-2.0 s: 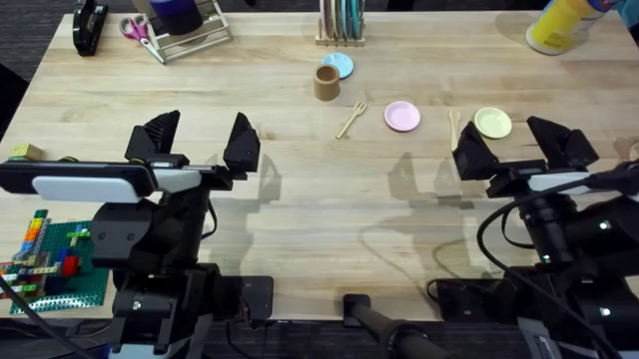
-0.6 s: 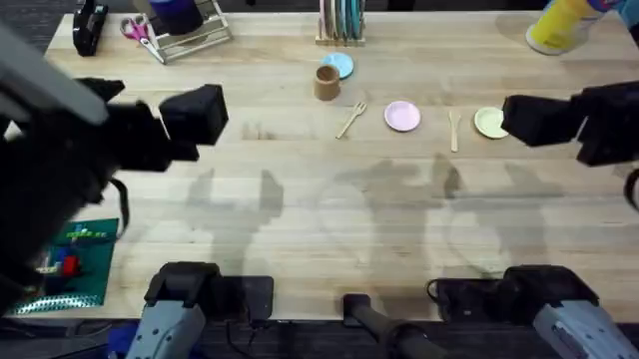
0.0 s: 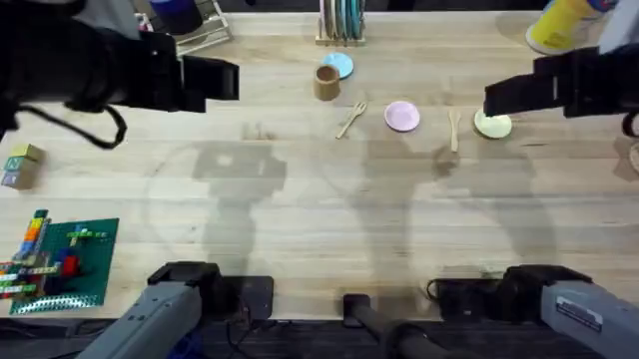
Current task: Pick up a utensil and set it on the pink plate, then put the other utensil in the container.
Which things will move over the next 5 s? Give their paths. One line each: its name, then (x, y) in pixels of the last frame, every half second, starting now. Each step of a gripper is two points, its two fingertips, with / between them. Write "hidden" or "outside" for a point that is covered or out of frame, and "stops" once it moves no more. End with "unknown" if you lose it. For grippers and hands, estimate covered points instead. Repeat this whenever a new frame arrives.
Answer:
left gripper: (192, 66)/(238, 80) (203, 56)/(251, 86) (231, 58)/(280, 96) (237, 54)/(286, 93) stops
right gripper: (485, 101)/(536, 73) (479, 103)/(525, 74) (479, 103)/(525, 74) (478, 103)/(523, 74) (468, 111)/(515, 93) (457, 121)/(507, 117) (446, 131)/(498, 141) (439, 132)/(490, 144) (433, 132)/(481, 147) (439, 132)/(471, 142) (448, 131)/(460, 136)

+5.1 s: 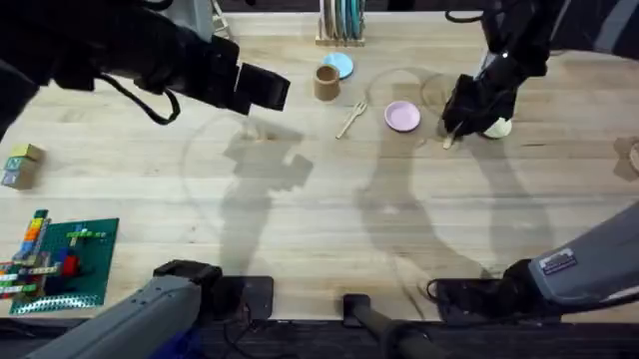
wooden spoon: (456, 130) (458, 122) (458, 90) (429, 77) (418, 91) (406, 105) (399, 114) stops
right gripper: (450, 131)/(458, 135) (452, 124)/(460, 128) (451, 93)/(459, 97) (423, 86)/(434, 87) (407, 101)/(430, 96) (392, 116)/(426, 105) (380, 120)/(423, 109) (373, 109)/(421, 105) (366, 97)/(420, 102) (334, 101)/(385, 116) (332, 111)/(375, 129)

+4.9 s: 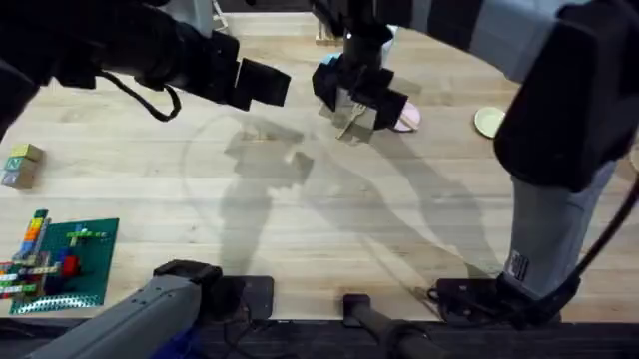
wooden fork: (351, 120) (351, 120) (350, 120) (349, 120) (348, 120) (361, 104) (374, 69) (365, 43) (360, 16) hidden hidden
left gripper: (239, 49)/(289, 88) (239, 49)/(289, 88) (239, 49)/(289, 88) (239, 49)/(289, 88) (239, 49)/(289, 88) (239, 49)/(289, 88) (240, 56)/(288, 95) (230, 59)/(270, 95) (232, 56)/(262, 92) (239, 54)/(266, 92) (240, 54)/(267, 92)
right gripper: (332, 110)/(376, 129) (334, 116)/(371, 132) (338, 116)/(365, 128) (342, 116)/(358, 125) (345, 117)/(351, 122) (358, 100)/(365, 105) (372, 64)/(379, 68) (363, 35)/(368, 40) outside outside outside

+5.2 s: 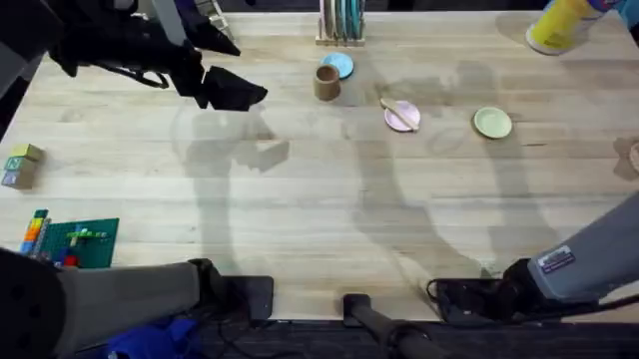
wooden fork: hidden hidden hidden (333, 23) (329, 40) (325, 51) (323, 62) (323, 64) (321, 69) (319, 75) (318, 76)
right gripper: outside outside outside (335, 21)/(334, 15) (329, 39)/(329, 33) (326, 50)/(326, 44) (323, 63)/(323, 57) (323, 66)/(323, 60) (324, 75)/(320, 52) (326, 85)/(318, 44) (335, 73)/(330, 32)

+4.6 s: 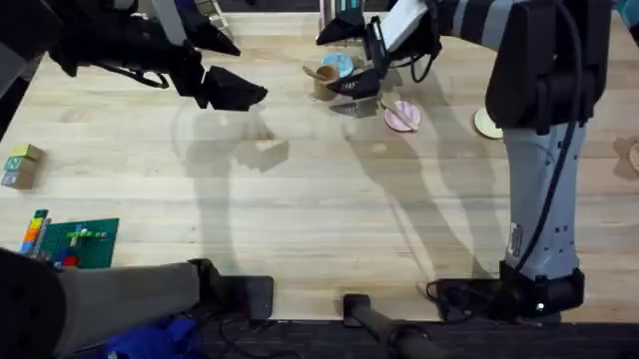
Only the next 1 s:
right gripper: (326, 87)/(318, 43) (338, 70)/(333, 30) (349, 54)/(348, 16)

